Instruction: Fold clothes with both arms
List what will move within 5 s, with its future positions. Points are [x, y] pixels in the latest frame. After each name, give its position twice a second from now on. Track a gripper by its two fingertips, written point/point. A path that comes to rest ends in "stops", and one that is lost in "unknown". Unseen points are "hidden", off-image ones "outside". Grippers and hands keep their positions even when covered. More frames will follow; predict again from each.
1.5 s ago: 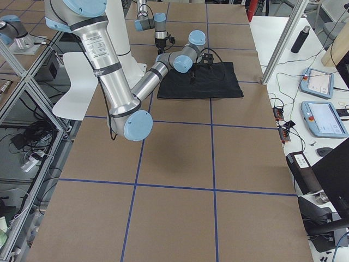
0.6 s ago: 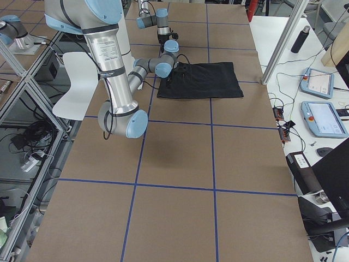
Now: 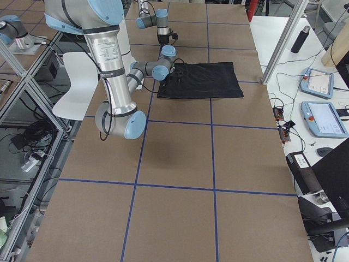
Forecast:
robot's right gripper: [167, 84]/[164, 93] [166, 87]/[163, 96] [165, 88]/[161, 97] [164, 89]/[161, 97] [163, 90]/[161, 97] [163, 91]/[161, 96] [163, 92]/[162, 95] [163, 88]/[163, 88] [159, 89]/[159, 89] [153, 92]/[153, 92] [154, 88]/[154, 88]

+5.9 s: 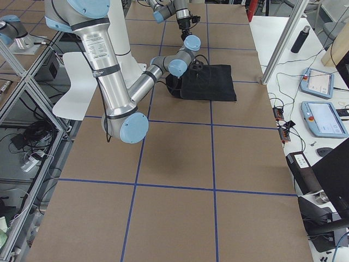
black garment: [203, 81] [208, 80] [213, 80] [216, 80] stops
robot's left gripper: [189, 49]/[189, 49] [212, 52]/[213, 52] [225, 56]/[225, 56] [229, 55]/[229, 55] [230, 57]/[230, 57] [230, 59]/[232, 59] [231, 52]/[239, 52] [228, 44]/[234, 44] [220, 23]/[222, 24] [215, 7]/[214, 11] [214, 1]/[212, 6]
robot's right gripper: [178, 77]/[178, 77] [204, 73]/[204, 73] [225, 78]/[225, 78] [233, 86]/[233, 86] [233, 85]/[233, 85] [232, 83]/[232, 84] [236, 82]/[233, 91] [233, 81]/[232, 92] [243, 88]/[244, 99] [240, 119]/[245, 132] [233, 146]/[238, 162]

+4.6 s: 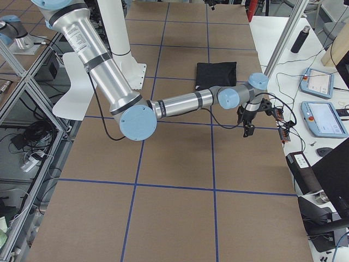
robot's left gripper: [215, 5]/[214, 10] [214, 1]/[212, 6] outside/[211, 5] outside/[206, 5] outside/[200, 1] outside outside outside stops
robot's right gripper: [239, 123]/[244, 136] [232, 148]/[236, 164] [219, 154]/[221, 172] [198, 159]/[199, 177] [191, 162]/[191, 180] [185, 162]/[184, 180] [180, 161]/[178, 180] [181, 158]/[180, 177] [185, 160]/[183, 178] stops

